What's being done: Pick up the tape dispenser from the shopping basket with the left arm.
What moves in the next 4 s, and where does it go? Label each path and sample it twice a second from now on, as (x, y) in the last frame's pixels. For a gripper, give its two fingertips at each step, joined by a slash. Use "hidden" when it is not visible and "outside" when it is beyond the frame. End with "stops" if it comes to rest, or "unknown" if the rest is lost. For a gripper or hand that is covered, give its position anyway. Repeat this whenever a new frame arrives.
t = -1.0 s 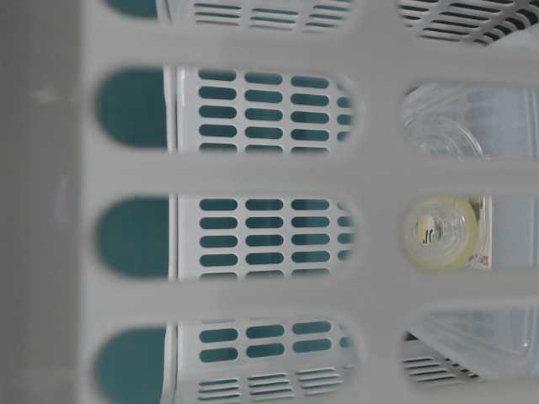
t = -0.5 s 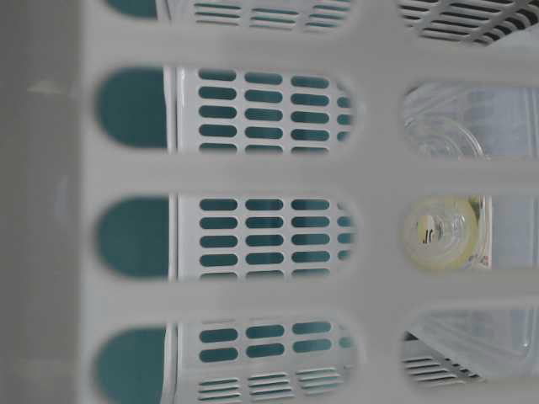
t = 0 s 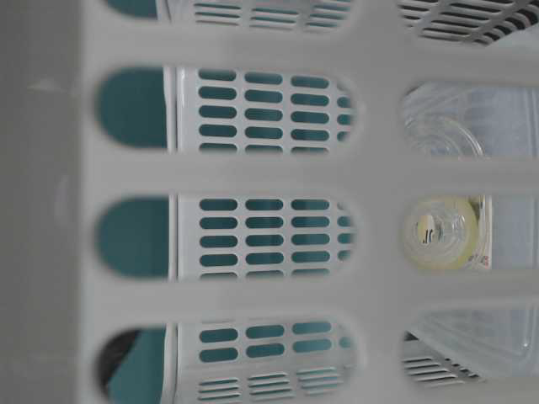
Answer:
clear tape dispenser with yellow tape roll: (441, 199) (441, 199) (441, 199) (279, 192) (88, 200) stops
black robot gripper: (139, 316)/(131, 299) (308, 261)/(291, 290) (478, 244)/(463, 231) (290, 221)/(282, 226) (84, 227)/(80, 223) stops

